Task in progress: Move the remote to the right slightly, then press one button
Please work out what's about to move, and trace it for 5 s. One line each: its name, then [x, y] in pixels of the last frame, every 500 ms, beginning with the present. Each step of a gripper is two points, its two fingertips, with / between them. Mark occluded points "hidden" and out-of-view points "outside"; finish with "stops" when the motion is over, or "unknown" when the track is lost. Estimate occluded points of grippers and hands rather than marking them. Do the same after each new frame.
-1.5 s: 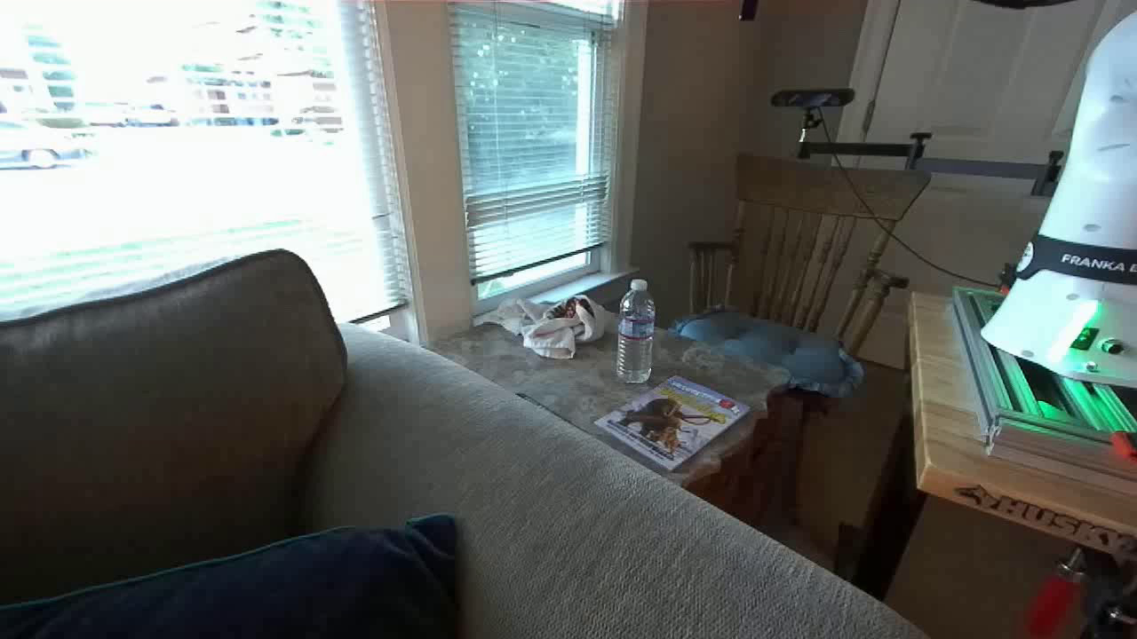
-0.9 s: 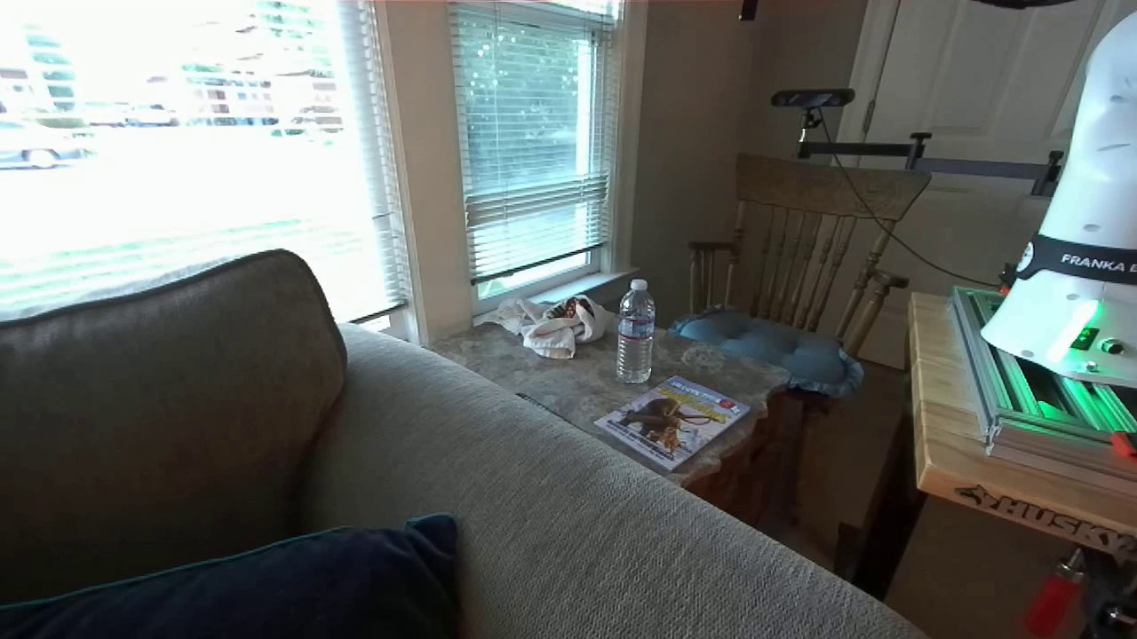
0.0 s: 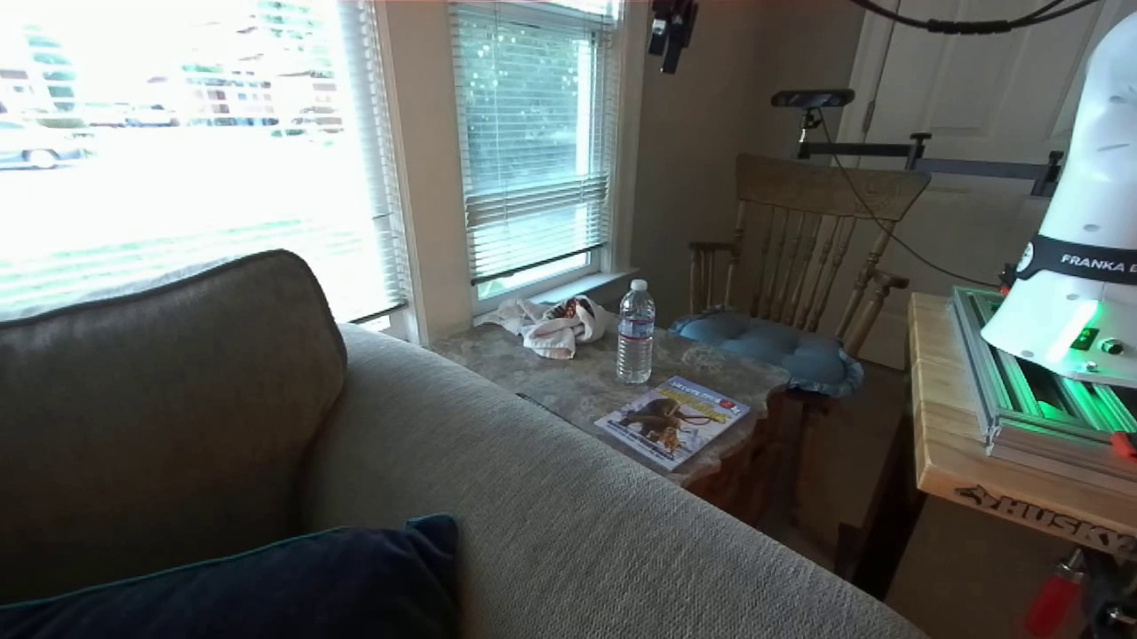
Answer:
gripper: [668, 71]/[655, 55] [657, 107]/[644, 97] [655, 122]/[647, 114] [638, 211]/[649, 216] [631, 268]/[628, 284] [638, 286]/[638, 303] [638, 312]/[614, 331] [614, 344]/[578, 364] [595, 368]/[554, 386] [597, 366]/[562, 389] [597, 375]/[564, 400]

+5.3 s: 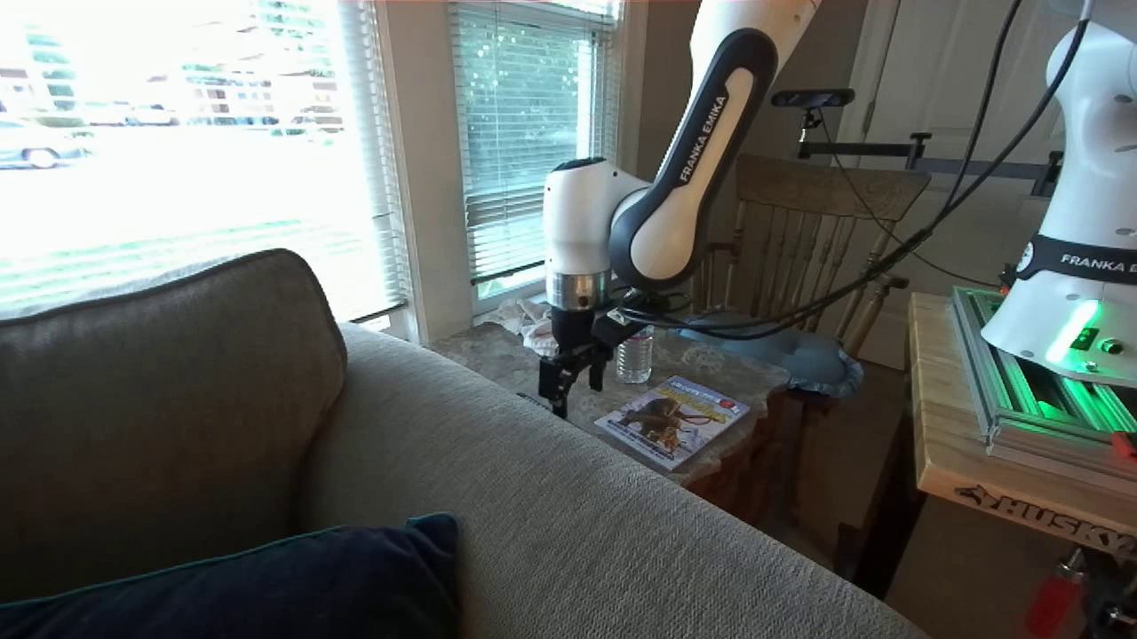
black remote control: [561, 422] [561, 422] [561, 423] [560, 424] [561, 419] [568, 409] [591, 392] [601, 381] [593, 382] [604, 390] [619, 397]
gripper: [594, 389]/[561, 415] [579, 405]/[546, 430] [574, 410]/[541, 435] [568, 421]/[544, 440] [564, 427]/[545, 442] [576, 406]/[558, 421] [610, 384]/[595, 398] [614, 378]/[599, 389] [605, 381]/[589, 392] [612, 386]/[596, 398] [633, 393]/[619, 405]

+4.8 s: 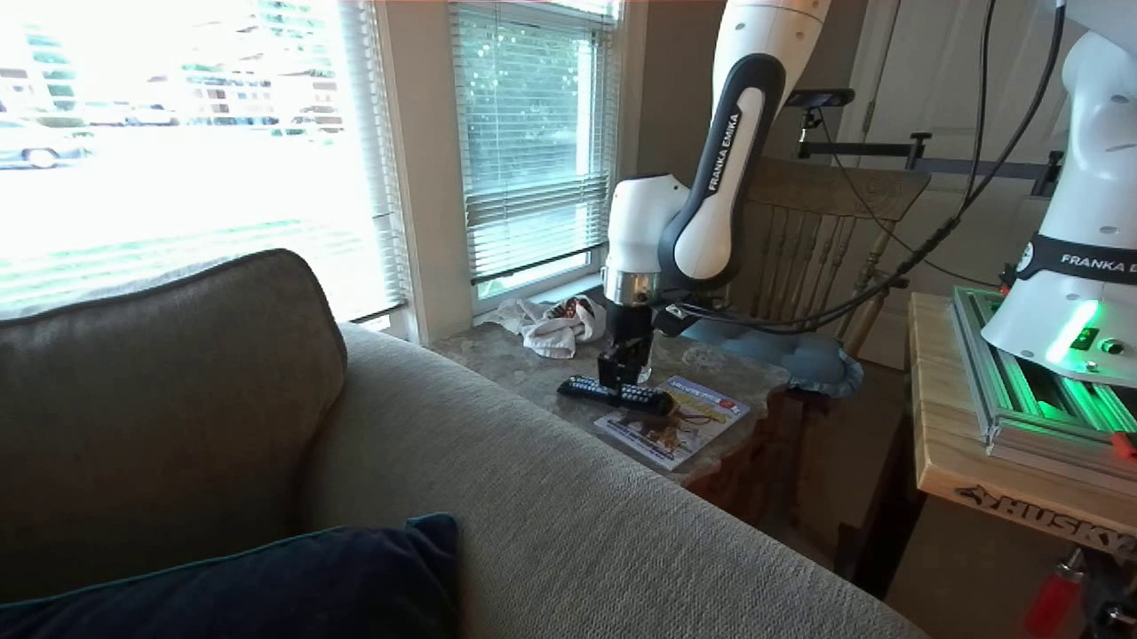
gripper: [628, 393]/[614, 405] [642, 389]/[626, 404] [646, 382]/[624, 405] [633, 387]/[622, 398] stops

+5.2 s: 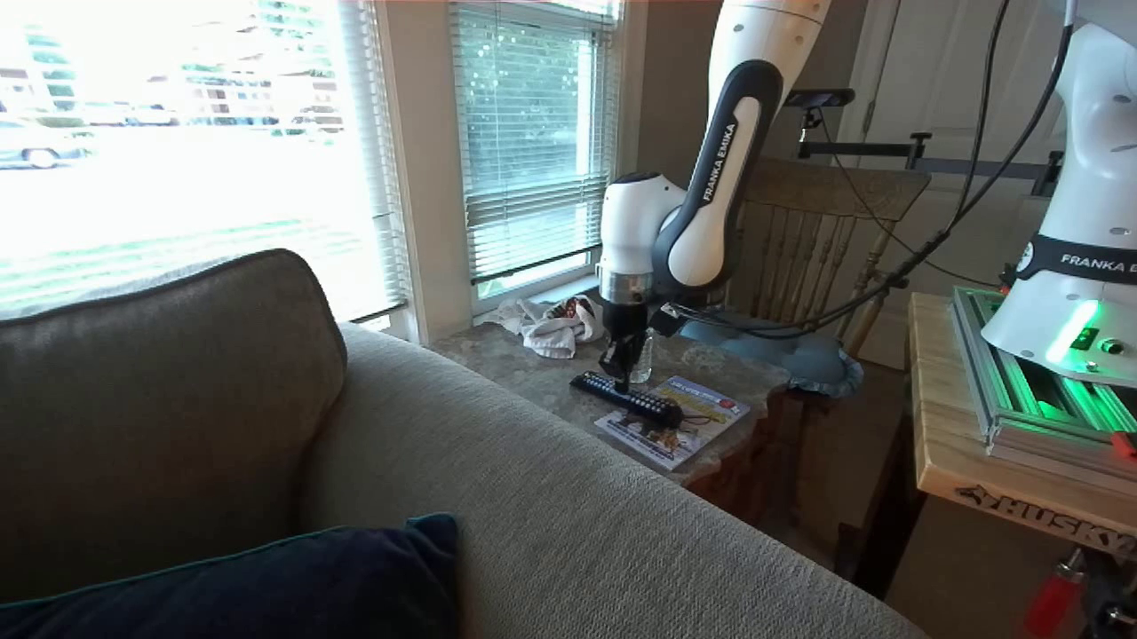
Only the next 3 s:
gripper: [621, 390]/[620, 390] [621, 390]/[621, 391] [619, 390]/[619, 391] [616, 391]/[615, 391] [604, 377]/[604, 377] [597, 333]/[597, 333] [613, 296]/[604, 301]

